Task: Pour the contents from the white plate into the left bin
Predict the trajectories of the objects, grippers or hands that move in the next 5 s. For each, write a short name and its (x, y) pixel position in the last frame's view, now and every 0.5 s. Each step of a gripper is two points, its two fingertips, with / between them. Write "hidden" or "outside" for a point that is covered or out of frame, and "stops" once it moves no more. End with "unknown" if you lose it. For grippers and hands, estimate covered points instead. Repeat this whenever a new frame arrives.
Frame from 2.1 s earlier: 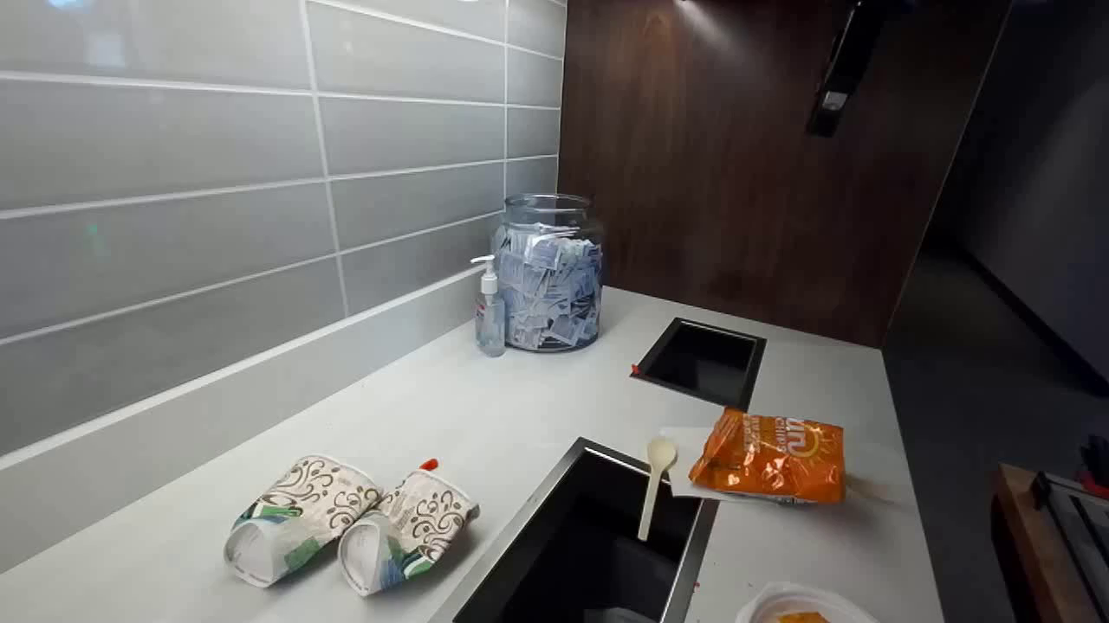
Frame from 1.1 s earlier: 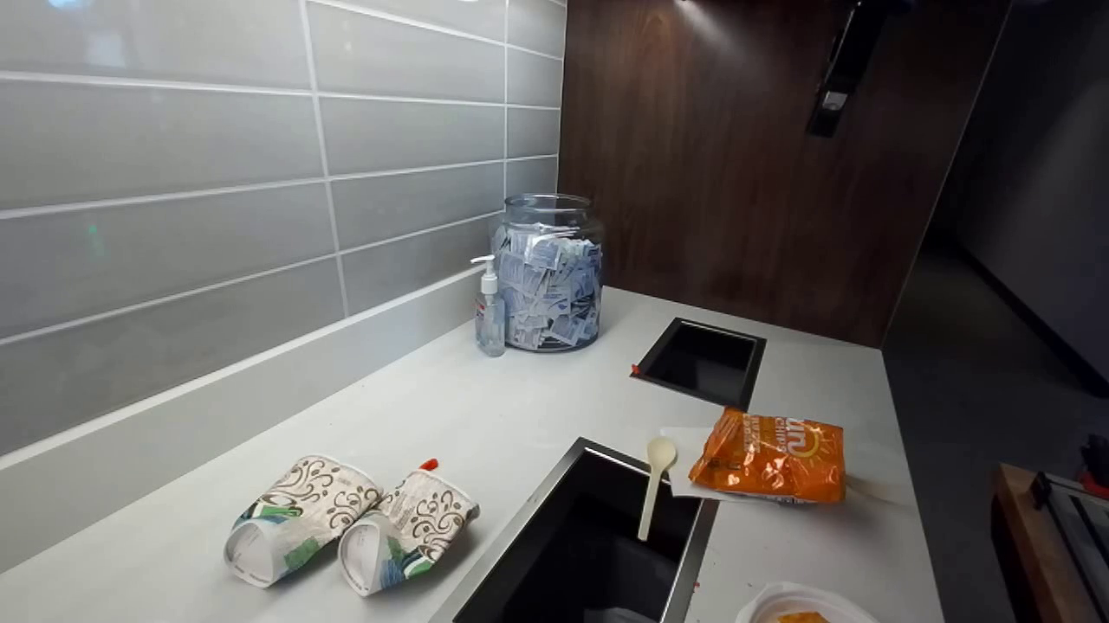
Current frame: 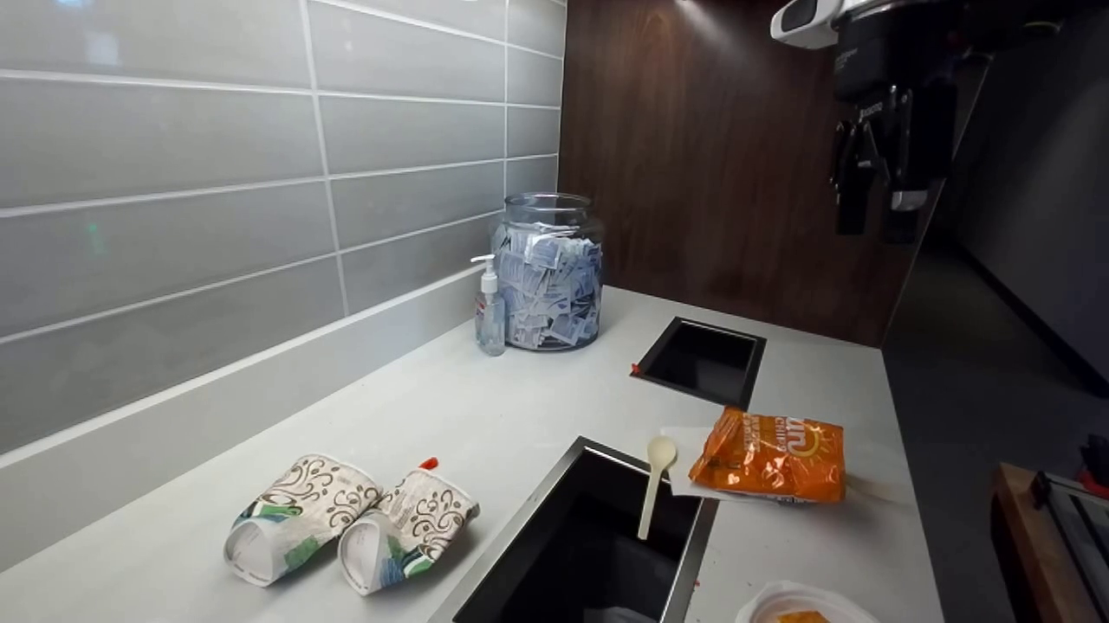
gripper: (849, 236)/(893, 245) (857, 265)/(901, 279) (875, 386)/(937, 432) (876, 393)/(939, 442) (887, 433)/(940, 483) (861, 490)/(935, 557) (833, 534)/outside (832, 538)/outside (803, 567)/outside (793, 569)/outside (735, 538)/outside

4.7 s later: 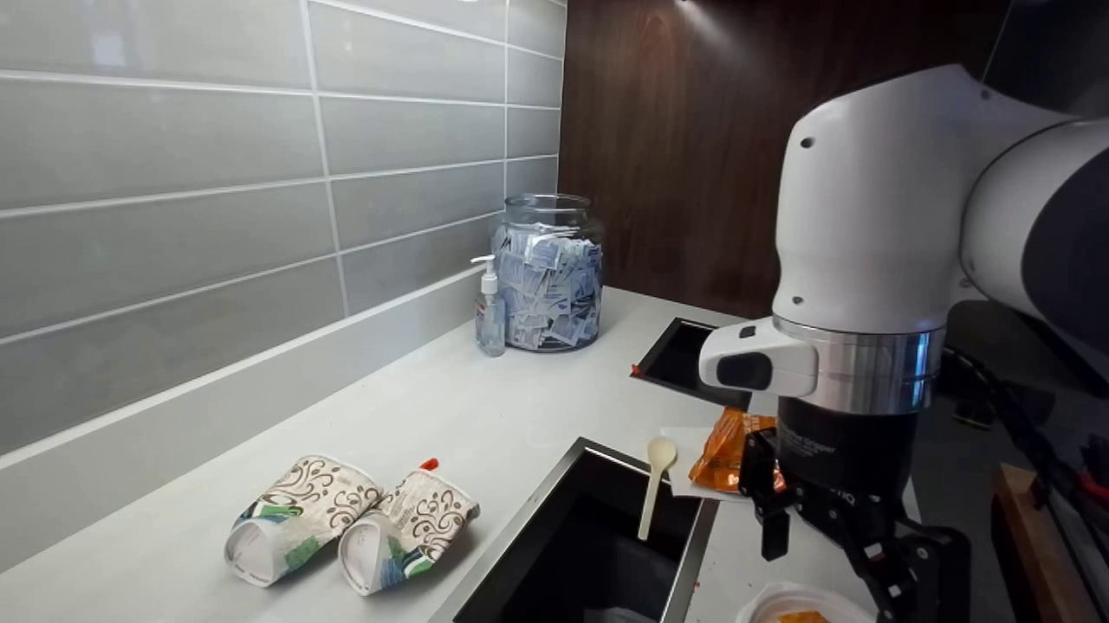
gripper: (777, 559)/outside (718, 528)/(808, 621) (706, 517)/(784, 609) (718, 513)/(787, 598) (727, 512)/(788, 591) (733, 528)/(792, 610) (736, 547)/(776, 609) (731, 541)/(777, 610) (709, 551)/outside (708, 537)/outside (711, 545)/outside

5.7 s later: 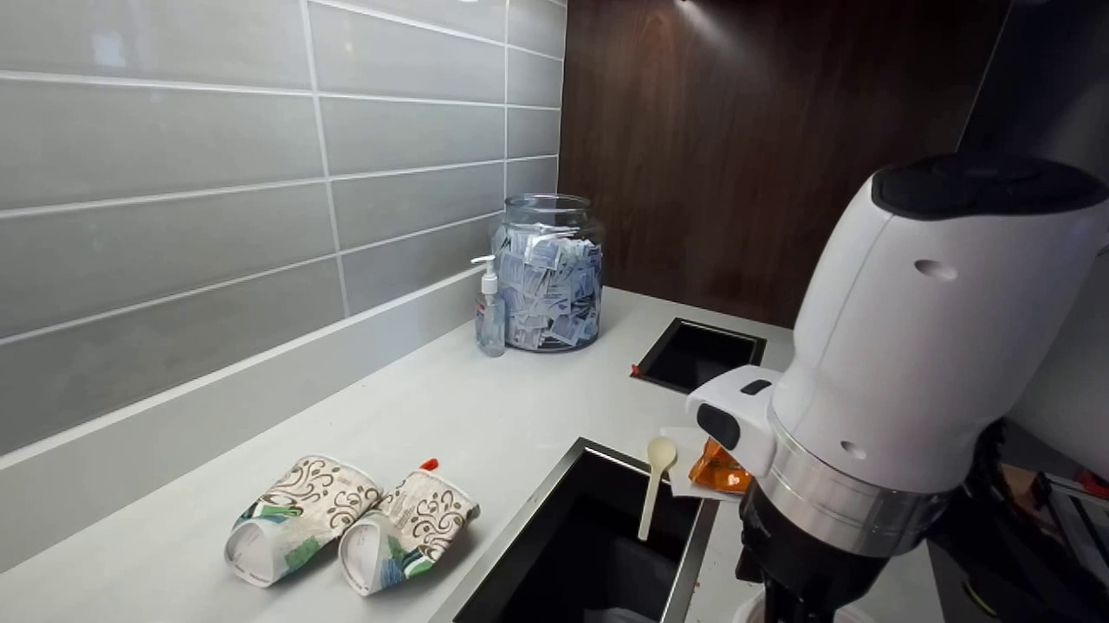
gripper: (745, 581)/outside (751, 606)/outside (747, 617)/outside (741, 619)/outside outside outside outside outside outside outside outside

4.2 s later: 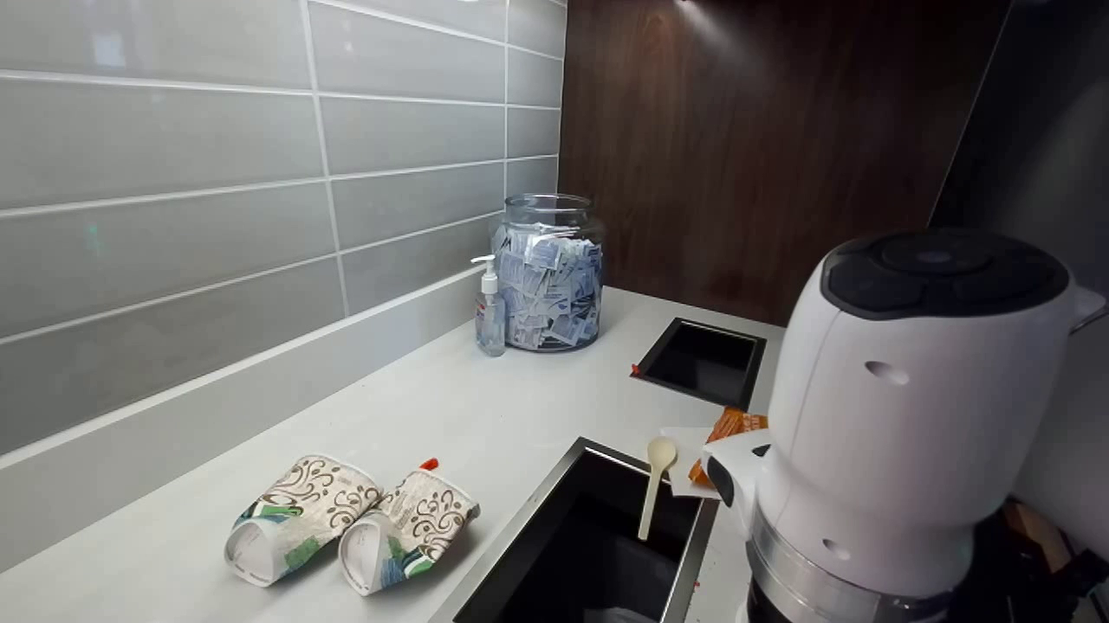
white paper plate: hidden hidden hidden (802, 621) (791, 621) (784, 621) (776, 621) (769, 618) (762, 612) (759, 602) (758, 590)
orange chips: hidden hidden hidden hidden (766, 619) (759, 618) (752, 616) (745, 611) (738, 603) (735, 593) (736, 582)

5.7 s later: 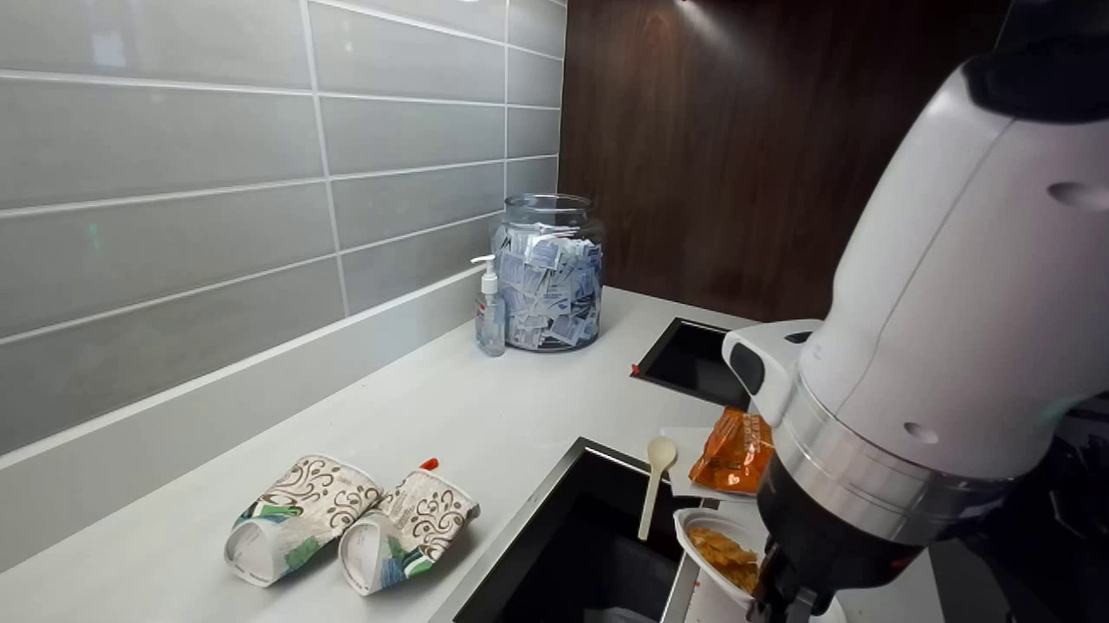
white paper plate: (757, 575) (736, 554) (714, 533) (681, 507) (649, 497) (620, 492) (586, 488) (557, 486) (557, 493) (571, 502) (578, 505)
orange chips: (736, 566) (715, 542) (693, 517) (661, 493) (631, 485) (606, 484) (587, 488) (571, 493) (573, 504) (586, 516) hidden
gripper: (759, 613)/(758, 618) (744, 595)/(744, 599) (712, 563)/(711, 567) (678, 534)/(677, 538) (643, 525)/(642, 529) (607, 521)/(606, 525) (570, 510)/(569, 514) (549, 506)/(547, 509) (549, 513)/(547, 517) (574, 527)/(572, 531) (586, 519)/(584, 522)

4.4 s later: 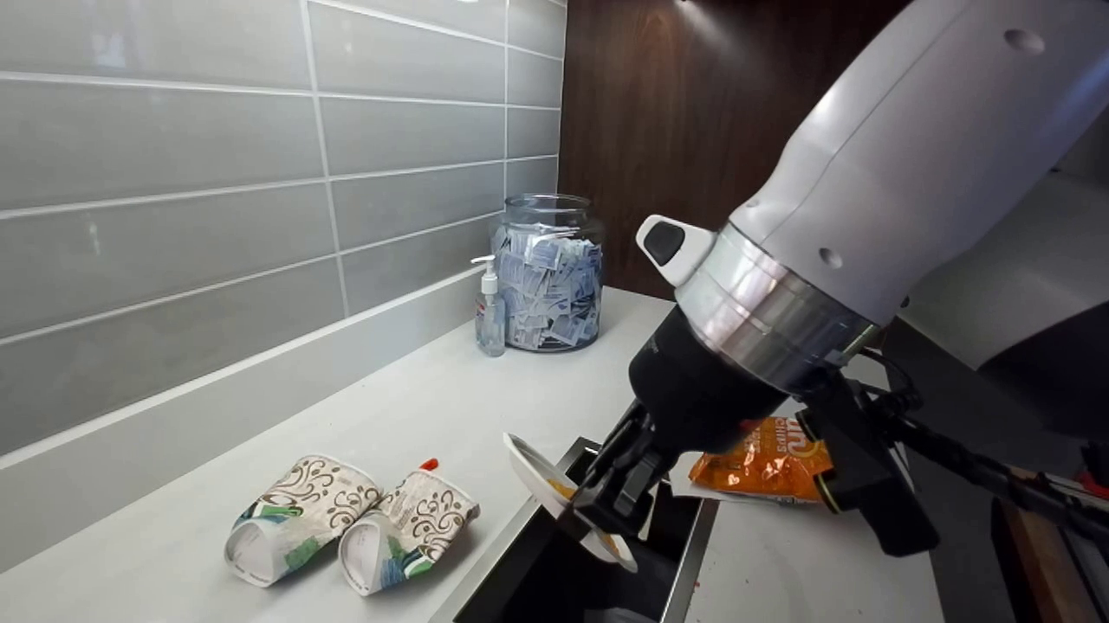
white paper plate: (570, 502) (577, 505) (583, 508) (588, 511) (593, 509) (596, 498) (597, 495) (592, 479) (590, 457) (591, 446) (592, 437)
gripper: (568, 524)/(567, 527) (583, 522)/(582, 526) (588, 522)/(587, 525) (600, 532)/(600, 535) (609, 527)/(609, 530) (616, 516)/(616, 519) (619, 510)/(619, 512) (620, 496)/(620, 499) (623, 468)/(624, 470) (626, 462)/(627, 464) (637, 447)/(639, 449)

